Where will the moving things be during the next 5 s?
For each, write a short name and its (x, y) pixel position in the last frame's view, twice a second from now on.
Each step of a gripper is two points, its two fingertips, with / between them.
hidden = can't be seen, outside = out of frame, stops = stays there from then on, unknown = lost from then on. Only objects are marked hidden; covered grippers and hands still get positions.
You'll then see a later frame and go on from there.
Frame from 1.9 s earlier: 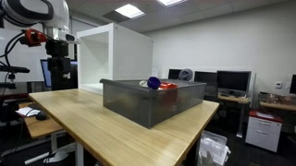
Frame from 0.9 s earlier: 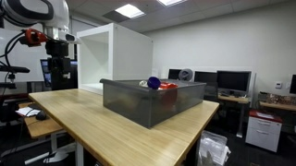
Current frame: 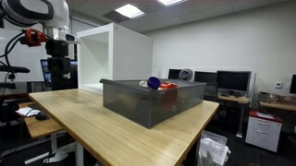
gripper: (65, 83)/(56, 81) (65, 83)/(56, 81) (65, 85)/(56, 83) (68, 87)/(59, 85) (72, 88)/(63, 86) (77, 89)/(67, 87) (83, 89)/(73, 87) (86, 88)/(76, 87) (89, 86)/(79, 85) (93, 84)/(82, 84) (94, 83)/(83, 83)

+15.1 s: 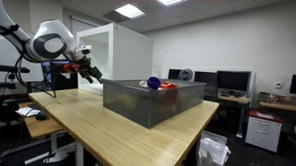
gripper: (102, 83)/(93, 83) (102, 83)/(93, 83) (102, 83)/(93, 83) (102, 84)/(93, 83) (104, 86)/(94, 85) (106, 84)/(96, 83) (106, 84)/(97, 83) (109, 85)/(100, 84) (112, 85)/(103, 83) stops

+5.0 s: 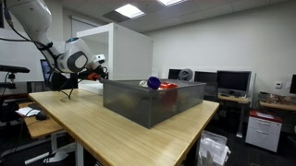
gripper: (112, 84)/(103, 83) (114, 84)/(105, 83) (115, 85)/(106, 84) (115, 85)/(106, 84) (116, 84)/(107, 83) (117, 85)/(108, 84) (119, 84)/(111, 83) (117, 80)/(108, 80) (116, 81)/(108, 80) (118, 80)/(109, 79) (119, 79)/(111, 79)

